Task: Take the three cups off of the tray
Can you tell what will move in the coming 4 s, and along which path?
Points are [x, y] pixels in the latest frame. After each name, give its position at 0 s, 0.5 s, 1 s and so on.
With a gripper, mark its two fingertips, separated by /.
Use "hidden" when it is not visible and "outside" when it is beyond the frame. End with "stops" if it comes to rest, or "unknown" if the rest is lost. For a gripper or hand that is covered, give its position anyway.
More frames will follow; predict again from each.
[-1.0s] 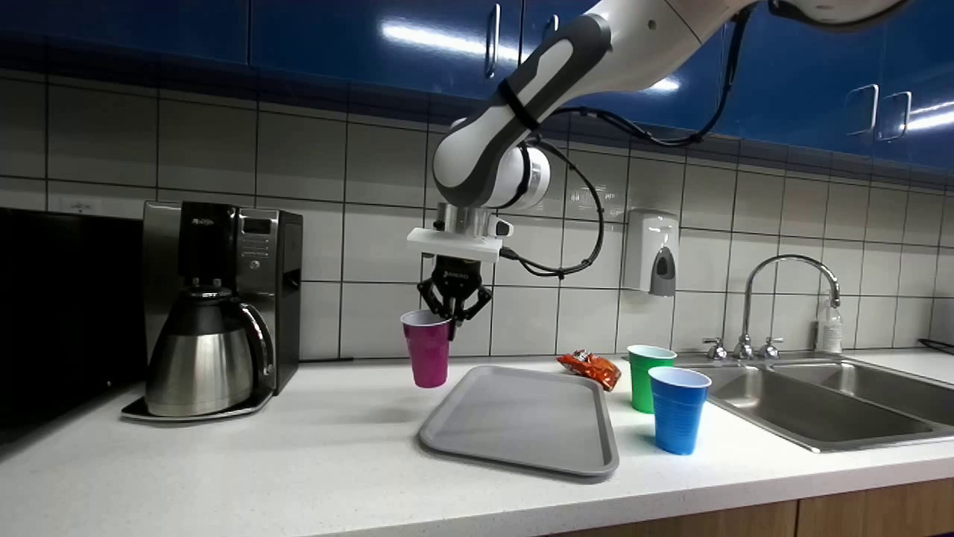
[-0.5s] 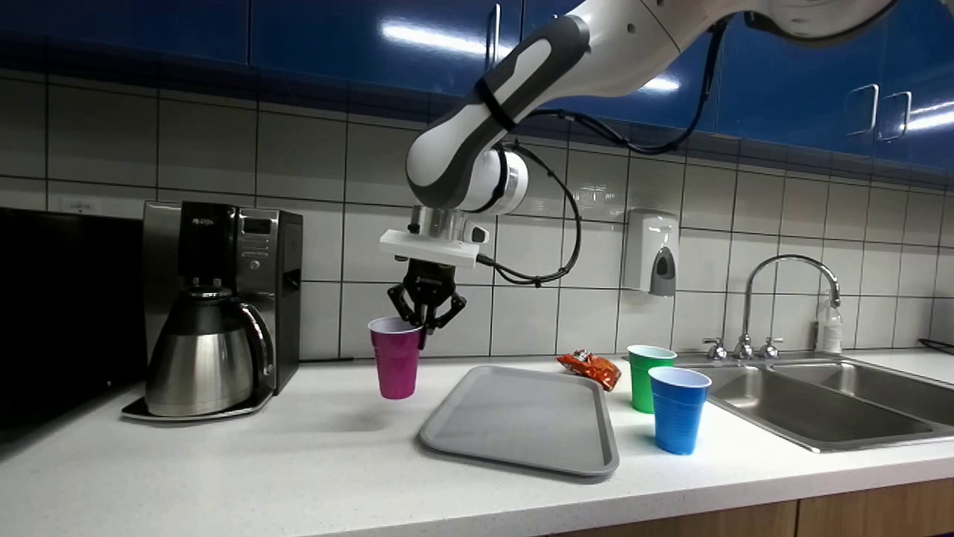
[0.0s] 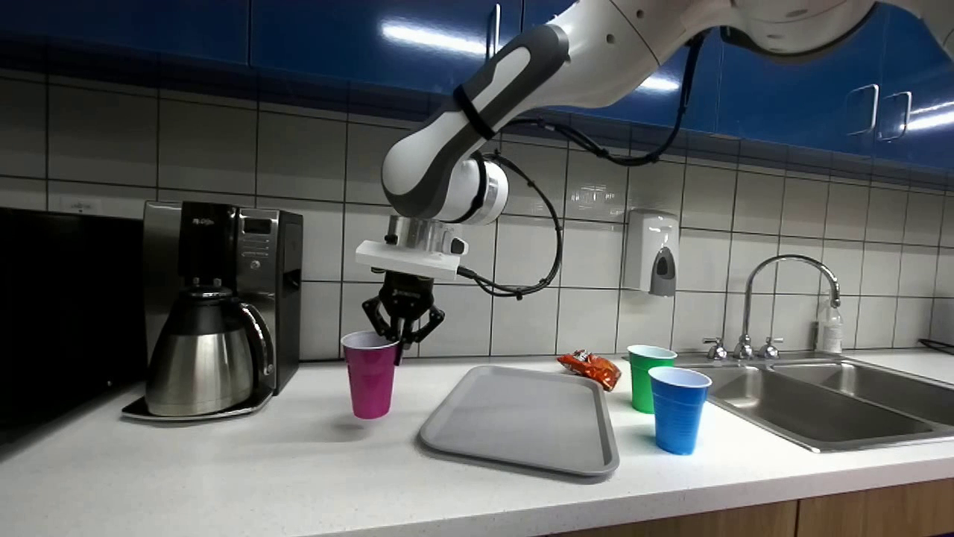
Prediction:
purple plastic cup: [370, 374] [360, 393] [361, 401] stops
gripper: [398, 363]/[396, 363] [388, 379]/[386, 379] [389, 389]/[383, 388] [404, 386]/[366, 381] [410, 370]/[356, 361] [415, 346]/[363, 334] [446, 337]/[396, 325] [486, 327]/[436, 315] [526, 318]/[475, 307]

